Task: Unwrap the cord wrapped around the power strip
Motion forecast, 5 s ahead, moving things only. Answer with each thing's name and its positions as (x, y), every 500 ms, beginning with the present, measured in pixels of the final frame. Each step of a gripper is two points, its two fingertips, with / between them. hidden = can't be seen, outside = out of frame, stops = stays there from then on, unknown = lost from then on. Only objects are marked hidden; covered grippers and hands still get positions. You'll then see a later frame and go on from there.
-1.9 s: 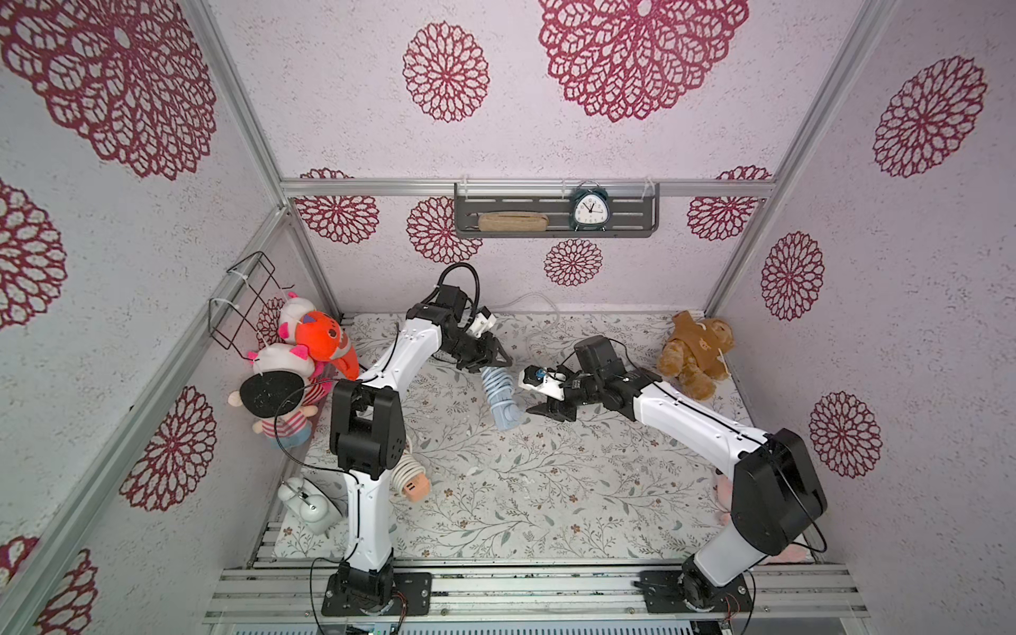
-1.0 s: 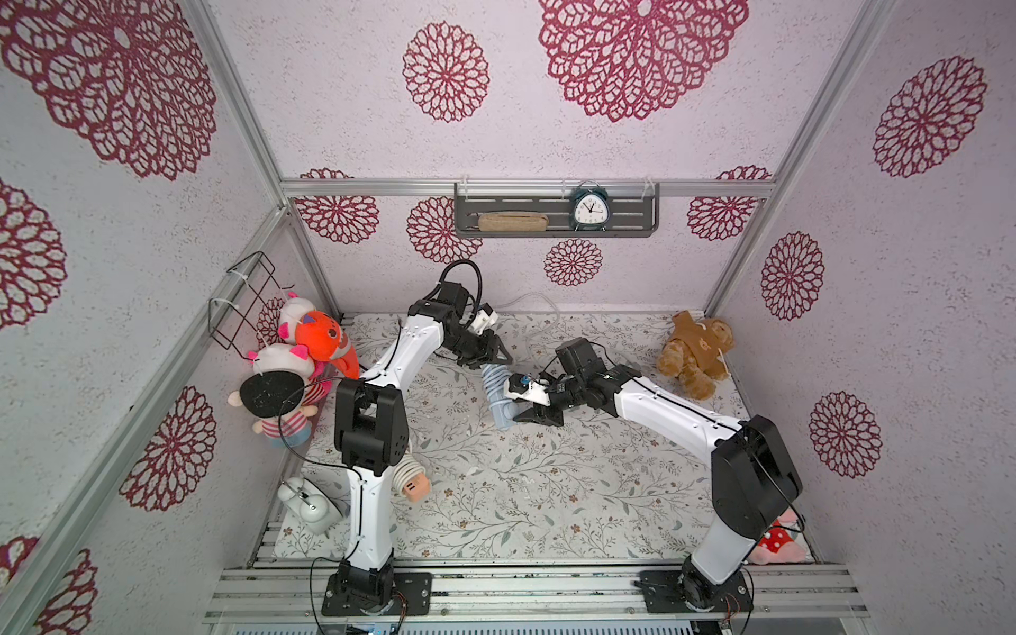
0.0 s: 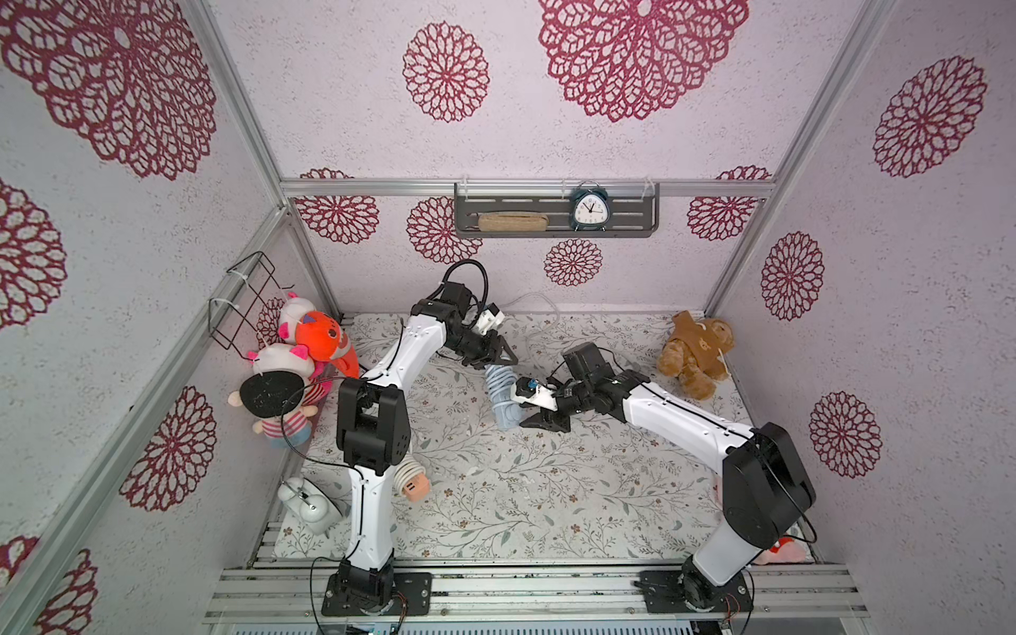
light blue power strip: (503, 394) (505, 391) (505, 395) (513, 400) (511, 402) (510, 388) (507, 377) (505, 370) (518, 355) stops
robot's left gripper: (509, 366)/(518, 363) (509, 363)/(519, 359) (509, 368)/(519, 363) (511, 377)/(521, 373) (507, 380)/(518, 377) (502, 372)/(512, 369) (498, 349)/(506, 344) (491, 351)/(498, 345) (494, 339)/(499, 331) stops
robot's right gripper: (520, 426)/(520, 408) (514, 421)/(515, 403) (515, 416)/(517, 405) (526, 419)/(527, 407) (530, 421)/(531, 409) (540, 402)/(544, 392) (552, 385)/(562, 373) (568, 371)/(585, 360) (546, 388)/(564, 383) (535, 374)/(546, 374) (521, 370)/(535, 370)

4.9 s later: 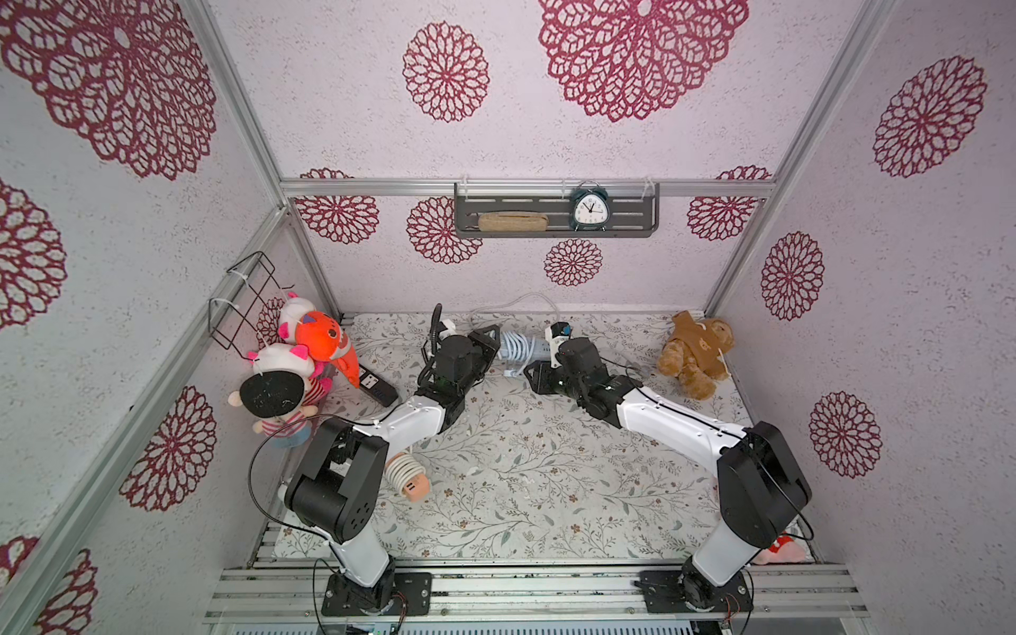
light blue power strip: (521, 349) (519, 349) (518, 352) (518, 355) (509, 352) (496, 349) (492, 354) (499, 349) (497, 336) (503, 336) (509, 335)
robot's left gripper: (493, 336)/(497, 327) (489, 337)/(493, 328) (490, 338)/(494, 329) (489, 340)/(493, 331) (477, 340)/(482, 332) (464, 332)/(466, 323) (463, 345)/(467, 336) (477, 327)/(477, 319) stops
robot's right gripper: (523, 371)/(537, 371) (527, 378)/(542, 379) (520, 367)/(533, 368) (523, 373)/(526, 373) (557, 366)/(560, 366) (546, 394)/(549, 394) (564, 358)/(567, 358) (568, 371)/(570, 371) (570, 420)/(574, 420) (568, 422)/(581, 422) (547, 398)/(560, 396)

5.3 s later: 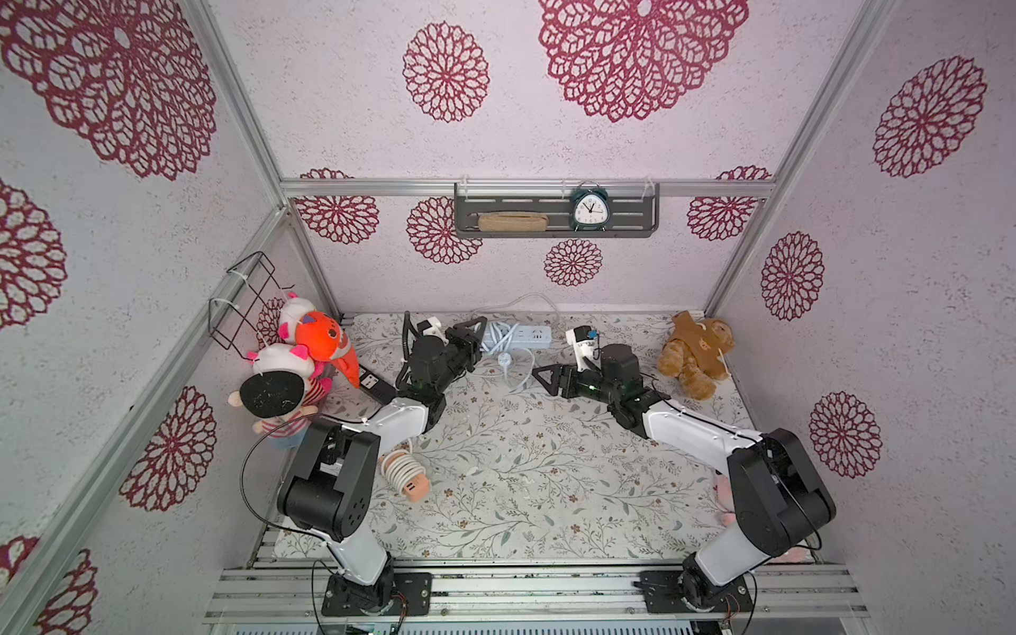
light blue power strip: (513, 335) (518, 332) (519, 324) (484, 327) (488, 325) (494, 323) (511, 321) (516, 329) (512, 333) (506, 336) (496, 332)
robot's left gripper: (485, 328)/(485, 319) (492, 329)/(492, 319) (490, 320)/(487, 310) (454, 329)/(450, 320) (446, 340)/(441, 330) (462, 311)/(461, 301) (482, 317)/(481, 307) (487, 322)/(488, 312) (483, 326)/(485, 316) (472, 330)/(475, 321) (471, 318)/(470, 309)
robot's right gripper: (532, 373)/(550, 371) (527, 365)/(546, 366) (540, 379)/(542, 379) (555, 405)/(557, 405) (564, 417)/(566, 416) (556, 415)/(576, 405) (510, 381)/(532, 364) (498, 360)/(514, 352) (493, 352)/(494, 352) (532, 352)/(534, 352) (557, 356)/(559, 356)

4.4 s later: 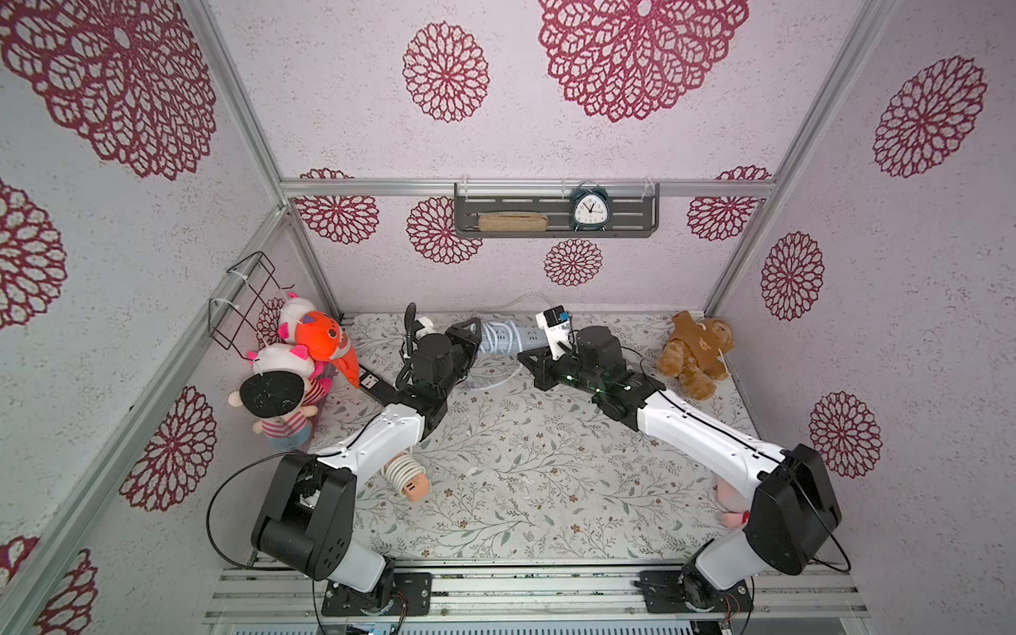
light blue power strip: (508, 337) (498, 333) (488, 329) (484, 337) (481, 348) (478, 357) (476, 353) (452, 348) (461, 337) (489, 320) (511, 310)
robot's left gripper: (473, 329)/(476, 320) (473, 325)/(474, 315) (459, 324)/(456, 315) (452, 332)/(450, 323) (456, 336)/(458, 327) (439, 344)/(443, 335) (451, 341)/(451, 331) (417, 341)/(415, 331) (429, 328)/(429, 318) (456, 315)/(457, 305) (479, 298)/(479, 288)
robot's right gripper: (520, 355)/(522, 355) (559, 346)/(561, 345) (561, 389)/(562, 388) (560, 397)/(561, 396) (567, 349)/(568, 349) (580, 373)/(581, 373) (588, 393)/(590, 393) (592, 422)/(593, 422) (589, 410)/(596, 409) (558, 382)/(575, 376) (535, 388)/(545, 384)

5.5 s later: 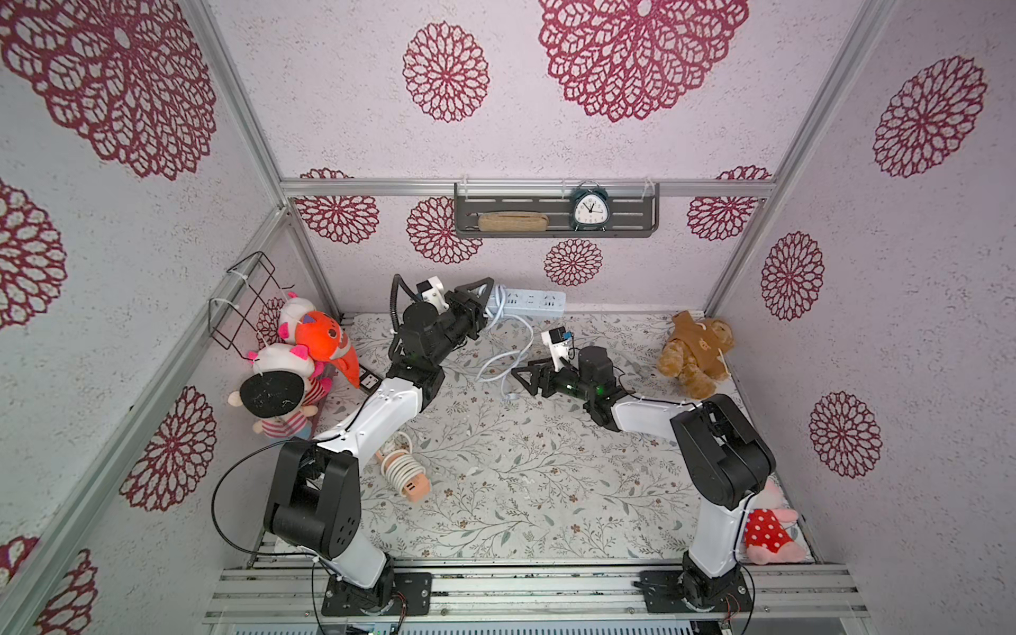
light blue power strip: (524, 302) (529, 300) (534, 311) (537, 324) (528, 336) (519, 348) (509, 352) (497, 351) (486, 350) (477, 349) (470, 346)
robot's left gripper: (492, 290)/(491, 280) (497, 289)/(496, 279) (502, 304)/(504, 295) (507, 311)/(510, 302) (504, 315)/(508, 306) (489, 328)/(494, 319) (481, 327)/(486, 319) (467, 333)/(466, 324) (443, 330)/(447, 321) (466, 326)/(467, 317) (442, 343)/(441, 333)
robot's right gripper: (512, 372)/(527, 365) (533, 367)/(550, 358) (527, 350)/(536, 346) (511, 341)/(521, 339) (510, 346)/(513, 346) (534, 362)/(537, 361) (567, 364)/(570, 363) (563, 396)/(565, 396) (573, 383)/(576, 382) (594, 379)/(596, 379) (591, 405)/(593, 405)

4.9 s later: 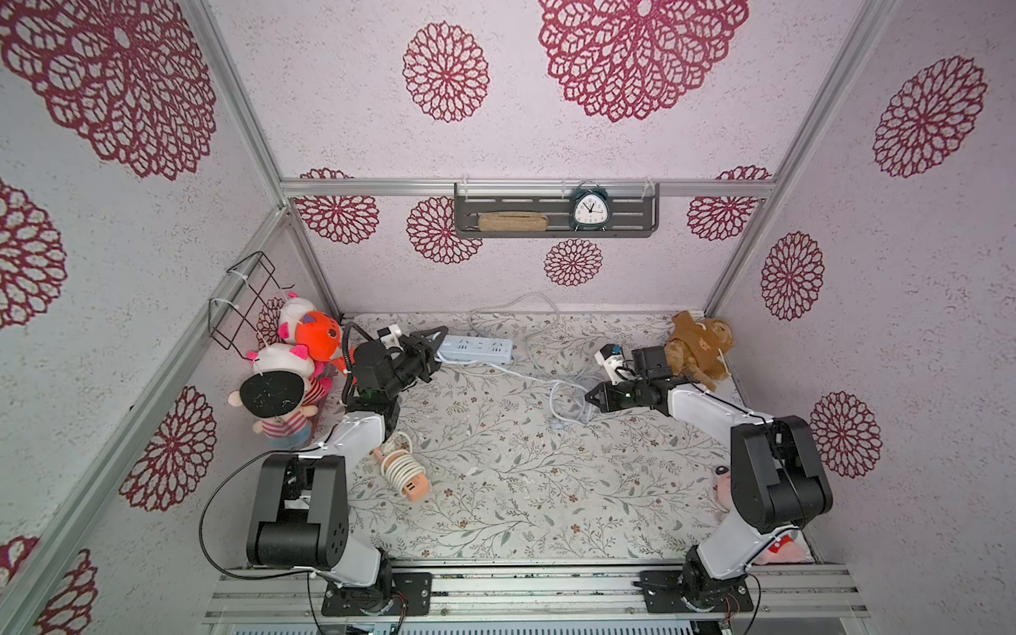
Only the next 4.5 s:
light blue power strip: (472, 349) (463, 335) (486, 325) (503, 317) (515, 311) (516, 321) (517, 337) (518, 347) (522, 351) (528, 350)
robot's left gripper: (445, 337)/(443, 327) (431, 324)/(432, 314) (456, 313)/(458, 303) (475, 305)/(476, 295) (488, 299)/(487, 289) (486, 303)/(486, 293) (497, 311)/(502, 303) (501, 323)/(508, 317) (515, 329)/(522, 323) (519, 327)/(527, 320)
robot's right gripper: (590, 400)/(592, 399) (594, 408)/(606, 406) (552, 385)/(571, 375) (520, 382)/(540, 374) (500, 372)/(518, 366) (514, 387)/(527, 382) (554, 383)/(580, 363) (538, 384)/(562, 362) (523, 373)/(543, 351) (522, 369)/(532, 359)

